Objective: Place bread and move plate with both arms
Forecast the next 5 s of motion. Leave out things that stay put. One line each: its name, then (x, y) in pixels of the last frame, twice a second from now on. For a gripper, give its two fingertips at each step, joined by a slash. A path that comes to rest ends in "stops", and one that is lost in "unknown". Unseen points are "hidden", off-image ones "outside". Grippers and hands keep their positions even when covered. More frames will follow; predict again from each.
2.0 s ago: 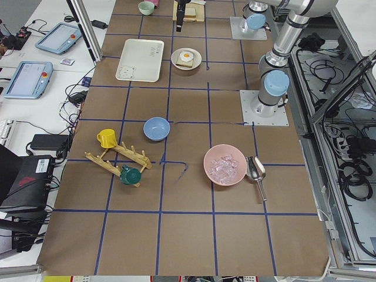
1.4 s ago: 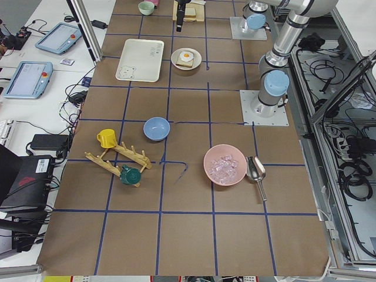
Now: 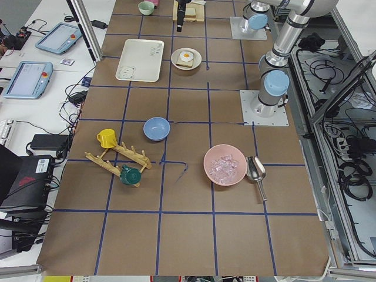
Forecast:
robot's right gripper: outside outside outside (179, 2)/outside (180, 9)/(182, 4) (181, 14)/(182, 9) (182, 15)/(183, 11) (183, 16)/(184, 12) (184, 16)/(185, 13) (184, 15)/(184, 14) (185, 12)/(185, 12)

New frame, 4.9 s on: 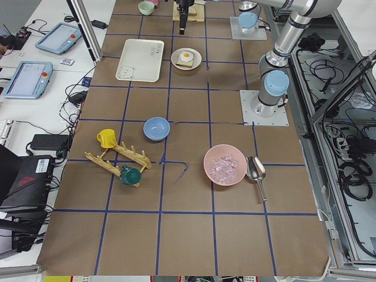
plain bread slice: (189, 12) (189, 13) (188, 15) (188, 18) (188, 32) (189, 47) (190, 54) stops
robot's left gripper: (182, 36)/(183, 25) (182, 36)/(183, 25) (182, 36)/(183, 25) (182, 36)/(183, 25) (182, 36)/(183, 25) (182, 36)/(183, 25) (182, 36)/(183, 25) (179, 35)/(181, 24) (178, 44)/(179, 33) (183, 62)/(182, 51) (191, 70)/(188, 60)
robot's right gripper: (185, 13)/(185, 13) (183, 6)/(183, 5) (181, 2)/(181, 2) (182, 21)/(182, 21) (183, 43)/(183, 43) (182, 51)/(182, 51) (183, 52)/(183, 52) (179, 54)/(184, 50) (171, 42)/(179, 35) (170, 20)/(175, 12) (175, 6)/outside

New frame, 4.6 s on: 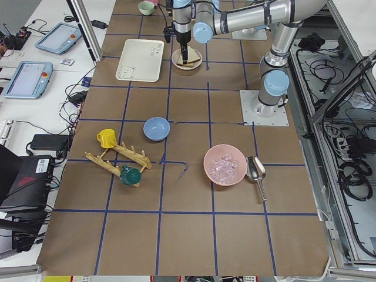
plain bread slice: (190, 54) (190, 54) (190, 54) (190, 54) (189, 54) (189, 55) (179, 51) (168, 47) (157, 43) (152, 47) (147, 51)
round cream plate: (187, 59) (187, 59) (187, 59) (187, 59) (186, 59) (186, 60) (176, 56) (165, 52) (153, 48) (148, 52) (144, 56)
bread slice with fried egg: (186, 59) (186, 59) (186, 59) (186, 59) (185, 60) (185, 60) (175, 57) (164, 53) (152, 48) (147, 52) (143, 57)
robot's left gripper: (185, 64)/(183, 54) (193, 71)/(190, 60) (196, 73)/(192, 64) (196, 74)/(191, 65) (194, 74)/(191, 67) (192, 71)/(192, 70) (188, 68)/(188, 67) (175, 60)/(175, 60) (160, 59)/(160, 58) (147, 63)/(147, 62) (146, 68)/(146, 68)
robot's right gripper: (171, 17)/(174, 9) (175, 2)/outside outside outside outside stops

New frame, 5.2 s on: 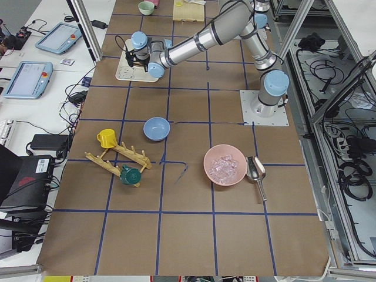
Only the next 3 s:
robot's left gripper: (147, 69)/(146, 68) (147, 69)/(145, 63) (156, 57)/(152, 44) (170, 42)/(167, 28) (177, 39)/(179, 26) (180, 37)/(182, 26) (180, 36)/(182, 25)

